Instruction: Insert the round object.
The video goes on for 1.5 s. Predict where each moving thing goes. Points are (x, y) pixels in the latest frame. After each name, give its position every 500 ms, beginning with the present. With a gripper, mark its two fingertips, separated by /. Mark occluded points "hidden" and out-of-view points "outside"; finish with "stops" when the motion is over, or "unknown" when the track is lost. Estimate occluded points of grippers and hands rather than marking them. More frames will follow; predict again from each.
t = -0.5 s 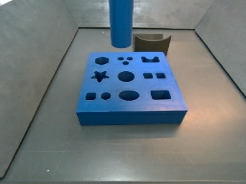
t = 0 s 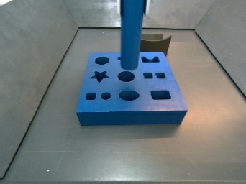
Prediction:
blue cylindrical peg: (131, 31) (130, 43) (127, 52) (128, 63)
robot gripper: (119, 14)/(146, 14) (119, 30)/(144, 31) (116, 39)/(141, 40) (117, 52)/(140, 53)

